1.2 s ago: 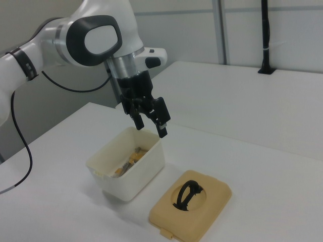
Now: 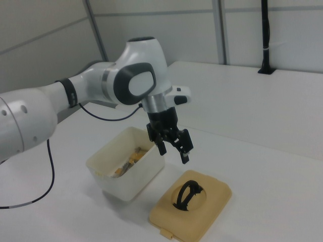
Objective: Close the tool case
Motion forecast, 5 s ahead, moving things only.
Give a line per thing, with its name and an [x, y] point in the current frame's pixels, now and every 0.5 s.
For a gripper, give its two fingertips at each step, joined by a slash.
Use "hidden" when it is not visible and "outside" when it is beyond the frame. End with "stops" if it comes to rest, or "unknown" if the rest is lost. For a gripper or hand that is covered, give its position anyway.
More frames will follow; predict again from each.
tan tool case lid with black handle: [190, 207] [190, 207] [190, 207] [190, 207] [191, 207] [193, 206] [190, 193] [178, 174] [155, 159] [139, 152] [123, 145]
gripper: [185, 162]/[165, 155] [195, 177]/[174, 170] [192, 186]/[172, 179] [194, 191]/[174, 184] [194, 197]/[184, 193] [188, 193]/[186, 192] [193, 183]/[190, 182] [174, 159]/[171, 158] [149, 145]/[146, 144] [123, 132]/[121, 131] [115, 131]/[113, 130]

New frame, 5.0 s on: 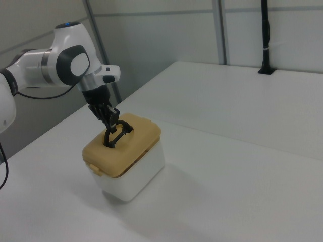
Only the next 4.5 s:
tan tool case lid with black handle: [122, 145] [124, 148] [126, 152] stops
gripper: [115, 132]/[113, 131] [116, 136]/[114, 135] [121, 139]/[113, 136] [122, 137]/[107, 131] [123, 132]/[108, 127] [136, 136]/[120, 131] [163, 145]/[144, 138] [174, 150]/[154, 142] stops

